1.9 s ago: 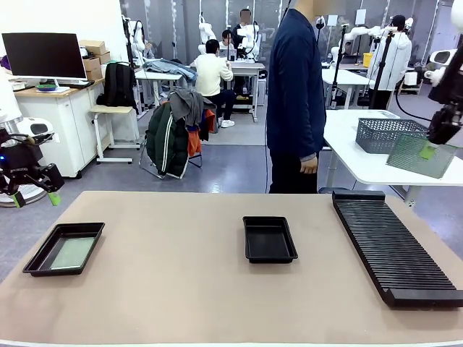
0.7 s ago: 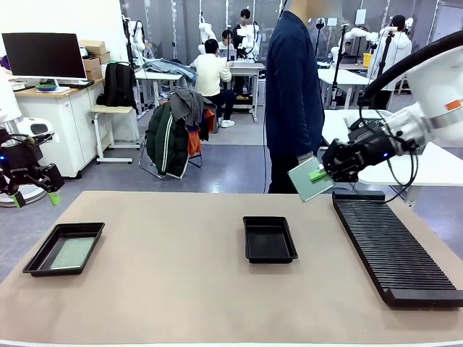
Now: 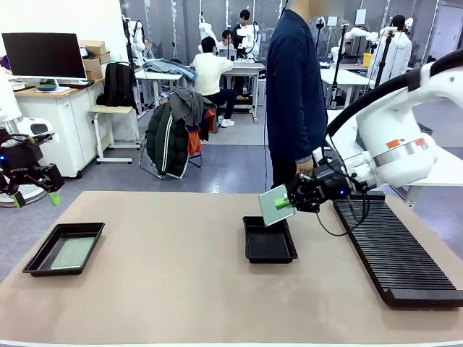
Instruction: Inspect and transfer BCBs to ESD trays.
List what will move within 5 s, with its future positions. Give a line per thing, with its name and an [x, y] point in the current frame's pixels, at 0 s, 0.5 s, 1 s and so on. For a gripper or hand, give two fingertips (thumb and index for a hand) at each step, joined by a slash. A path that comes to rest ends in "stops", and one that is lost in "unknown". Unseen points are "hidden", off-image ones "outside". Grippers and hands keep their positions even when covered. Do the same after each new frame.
green circuit board: [276, 205] [268, 219] [263, 230] [263, 235] [263, 234] [265, 235] [267, 237] [270, 239] [270, 243] stops
robot's right gripper: [276, 207]/[276, 207] [268, 220]/[267, 220] [264, 232]/[263, 231] [263, 237]/[262, 236] [263, 236]/[262, 235] [263, 236]/[262, 235] [266, 237]/[261, 230] [278, 239]/[263, 226] [295, 231]/[271, 221] [313, 224]/[283, 216] [316, 223]/[286, 215]

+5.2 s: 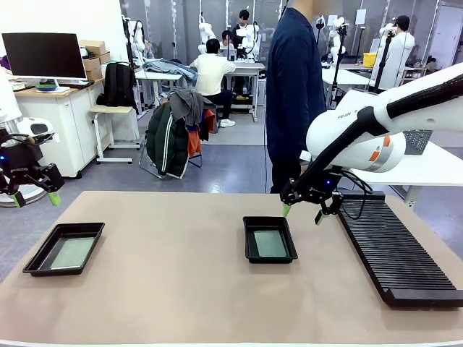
robot's left gripper: [55, 206]/[23, 208] [55, 206]/[23, 208] [55, 206]/[23, 208] [55, 206]/[23, 208] [68, 203]/[37, 203] [121, 192]/[88, 193] [200, 198]/[168, 198] [235, 219]/[205, 218] [250, 227]/[220, 227] [256, 236]/[227, 235] [261, 241]/[233, 241]
robot's right gripper: [316, 223]/[286, 215] [316, 223]/[285, 215] [316, 223]/[285, 215] [316, 223]/[285, 215] [317, 221]/[288, 210] [341, 222]/[318, 205] [366, 231]/[345, 212] [379, 238]/[361, 219] stops

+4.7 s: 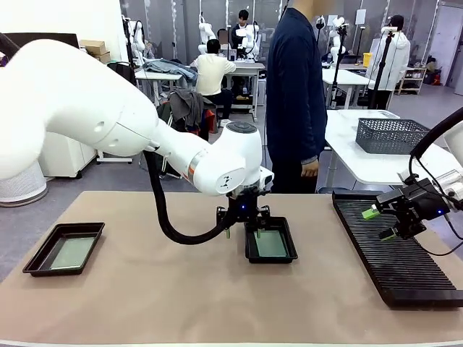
green circuit board: [270, 244] [270, 244] [270, 244] [269, 244] [269, 244] [268, 244] [267, 243] [265, 239] [252, 234] [226, 229] [197, 227]
black plastic tray: [269, 239] [269, 239] [269, 239] [269, 239] [268, 239] [267, 240] [267, 238] [265, 234] [252, 230] [225, 224] [195, 222]
robot's left gripper: [259, 239]/[231, 238] [259, 241]/[234, 241] [256, 241]/[238, 240] [251, 242]/[240, 241] [247, 241]/[245, 241] [247, 240]/[246, 240] [246, 239]/[246, 239] [246, 233]/[245, 234] [239, 231]/[238, 231] [218, 220]/[218, 220] [175, 222]/[174, 222]

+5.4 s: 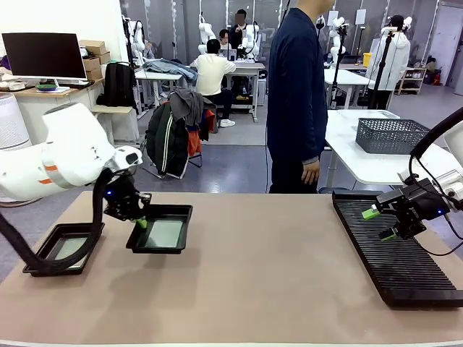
green circuit board: [164, 234] [145, 248] [140, 253] [134, 258] stops
black plastic tray: [161, 229] [141, 243] [135, 248] [129, 252] stops
human hand: [318, 177]/[312, 184] [323, 165]/[319, 182] [319, 170]/[316, 182] [315, 176]/[313, 181] [317, 174]/[314, 183] [315, 168]/[312, 184] [323, 172]/[317, 179] [323, 180]/[320, 185] [322, 184]/[319, 190] [321, 188]/[317, 194] [316, 186]/[310, 192]
robot's left gripper: [143, 229]/[142, 229] [125, 242]/[124, 242] [114, 249]/[113, 249] [112, 251]/[111, 251] [112, 254]/[111, 254] [118, 253]/[108, 254] [126, 247]/[102, 247] [131, 232]/[100, 230] [127, 211]/[94, 208] stops

